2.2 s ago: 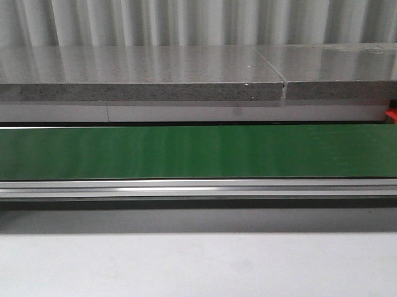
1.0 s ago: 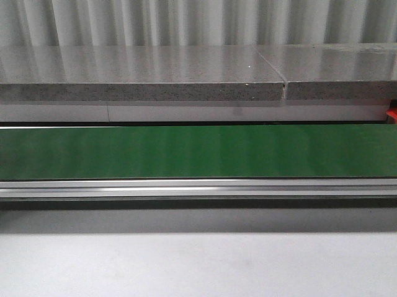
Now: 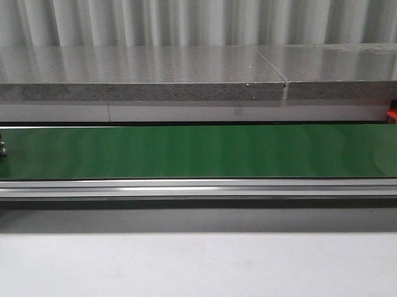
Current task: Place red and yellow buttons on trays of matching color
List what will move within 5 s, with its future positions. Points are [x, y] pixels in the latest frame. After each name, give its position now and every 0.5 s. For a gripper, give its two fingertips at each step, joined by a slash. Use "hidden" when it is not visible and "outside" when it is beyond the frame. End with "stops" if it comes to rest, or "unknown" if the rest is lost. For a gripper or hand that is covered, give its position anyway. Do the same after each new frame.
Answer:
red push button: [1, 144] [9, 131] [22, 129] [44, 128] [66, 128] [91, 127] [113, 127] [134, 127] [156, 127] [179, 127] [200, 127]

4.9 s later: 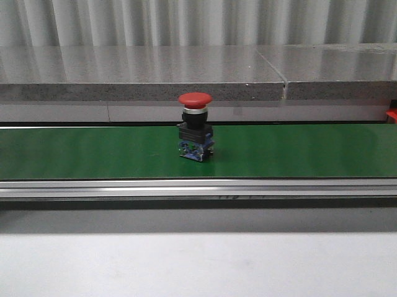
red push button: [195, 127] [218, 126] [241, 126] [264, 126] [286, 126] [307, 125] [329, 120] [341, 100] hidden hidden hidden
yellow push button: hidden [3, 136] [15, 130] [31, 126] [52, 126] [72, 125] [94, 125] [117, 125] [139, 124] [161, 124] [184, 124]
robot's right gripper: outside outside outside outside outside [358, 97]/outside [313, 114]/[352, 109] [335, 70]/[356, 70] outside outside outside

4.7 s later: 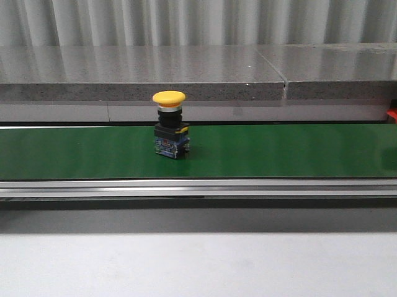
yellow push button: [171, 124] [192, 124] [214, 124] [234, 124] [257, 124] [280, 123] [303, 123] [324, 123] [376, 87] hidden hidden
robot's right gripper: outside outside outside outside outside [384, 89]/outside [319, 105]/[346, 95] [308, 122]/[324, 117] [384, 59]/outside outside outside

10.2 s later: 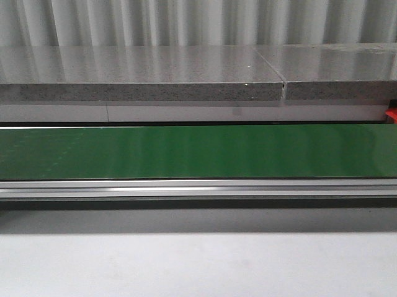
red push button with yellow tab: hidden hidden hidden hidden hidden hidden hidden hidden hidden [4, 131] [14, 125]

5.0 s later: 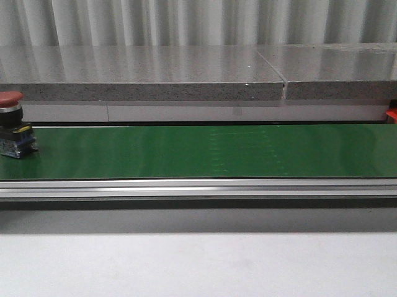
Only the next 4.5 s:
red push button with yellow tab: [14, 125] [32, 124] [55, 124] [76, 124] [97, 124] [117, 124] [139, 123] [160, 123] [183, 123] [205, 123]
yellow push button: hidden hidden hidden hidden hidden hidden hidden [2, 137] [9, 126] [27, 124]

